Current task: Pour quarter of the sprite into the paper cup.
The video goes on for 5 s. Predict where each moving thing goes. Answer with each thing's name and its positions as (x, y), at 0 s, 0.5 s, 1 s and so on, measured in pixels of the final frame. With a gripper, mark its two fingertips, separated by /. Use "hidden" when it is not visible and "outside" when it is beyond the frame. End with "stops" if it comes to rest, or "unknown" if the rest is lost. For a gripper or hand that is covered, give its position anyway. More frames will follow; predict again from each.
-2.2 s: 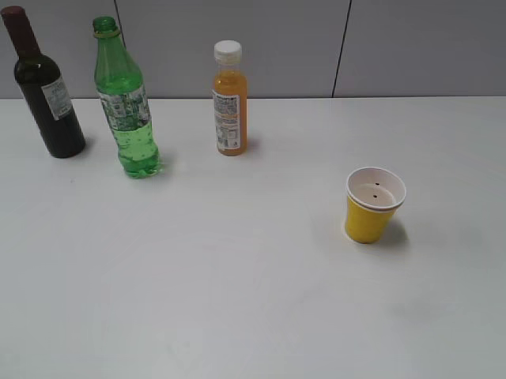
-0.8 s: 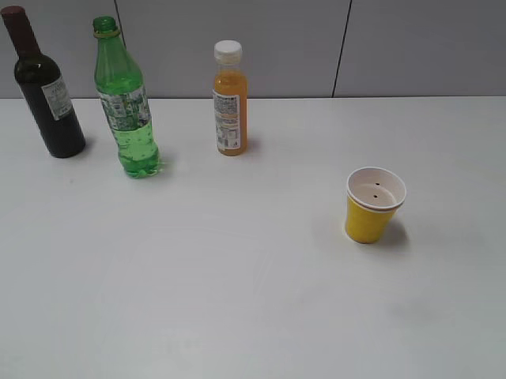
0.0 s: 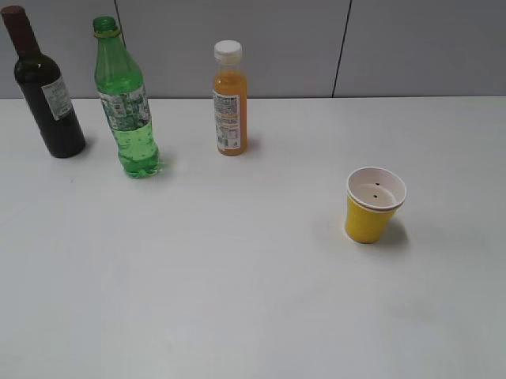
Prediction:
robot's right gripper: outside outside outside outside (464, 216)/outside (424, 231)/(472, 217) (406, 237)/(450, 218) (380, 244)/(422, 227) (366, 246)/(404, 230) (352, 243)/(389, 227) (344, 233)/(380, 218)

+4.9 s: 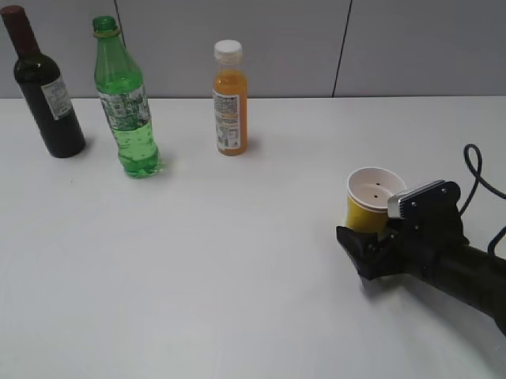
yellow paper cup: (374, 205) (375, 203) (377, 200) (377, 207) (340, 206) (286, 209) (232, 214) (218, 218) (220, 226) stops
robot's right gripper: (344, 235)/(381, 219) (340, 225)/(375, 211) (345, 220)/(371, 209) (350, 225)/(375, 215) (310, 235)/(328, 215) (237, 222)/(246, 195) (203, 244)/(207, 216) (203, 251)/(208, 224) (207, 269)/(211, 236) (212, 270)/(217, 234) (267, 267)/(274, 232)

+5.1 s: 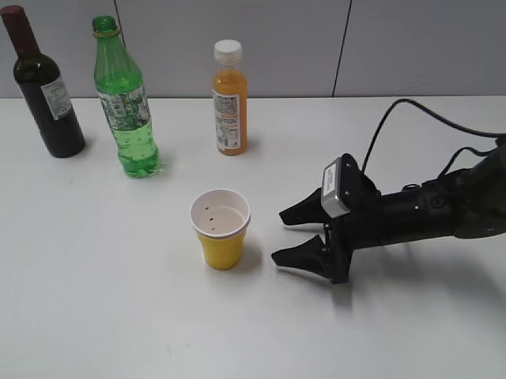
robot's right gripper: (279, 259)/(286, 225) (326, 173)/(349, 145) (421, 130)/(462, 113) (492, 147)/outside outside outside outside outside outside stops

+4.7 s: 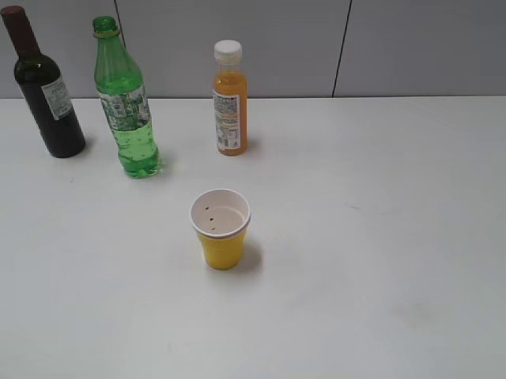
robot's left gripper: outside outside outside outside outside outside outside outside (19, 118)/(68, 130) (61, 124)/(110, 134) (94, 114)/(138, 124)

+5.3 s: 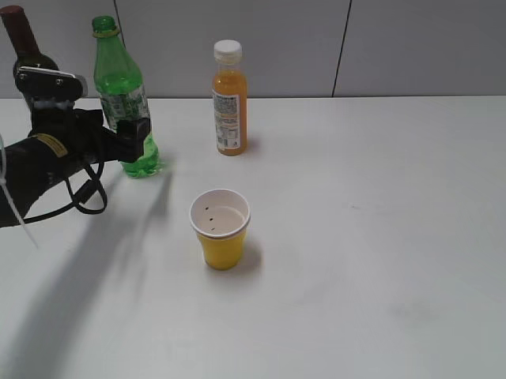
green Sprite bottle: (126, 103) (126, 103) (124, 103) (124, 103) (124, 103) (123, 103) (120, 104) (93, 97) (59, 102) (53, 124) (61, 140)
robot's left gripper: (102, 116)/(144, 124) (112, 118)/(152, 125) (115, 109)/(154, 112) (116, 107)/(153, 109) (118, 111)/(154, 113) (122, 112)/(150, 113) (122, 111)/(150, 113) (88, 105)/(119, 107) (38, 114)/(77, 117) (41, 136)/(83, 143) (29, 142)/(71, 154)

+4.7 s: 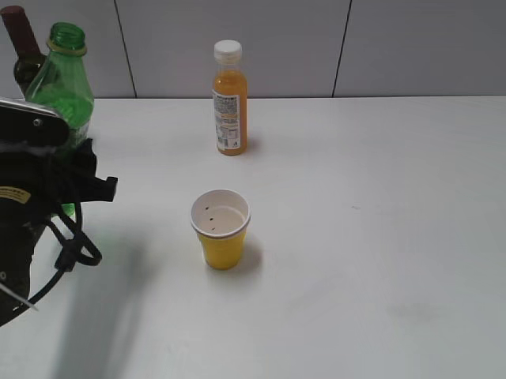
green Sprite bottle: (55, 133) (65, 144) (74, 155) (79, 163) (77, 167) (77, 177) (83, 186) (88, 191) (94, 191) (99, 179) (100, 178)
robot's left gripper: (36, 139)/(79, 147) (25, 148)/(67, 161) (46, 147)/(83, 168) (50, 143)/(84, 169) (43, 145)/(74, 173) (51, 149)/(75, 180) (67, 160)/(86, 191) (71, 164)/(87, 196) (73, 167)/(88, 198) (79, 151)/(93, 183) (80, 152)/(92, 184)

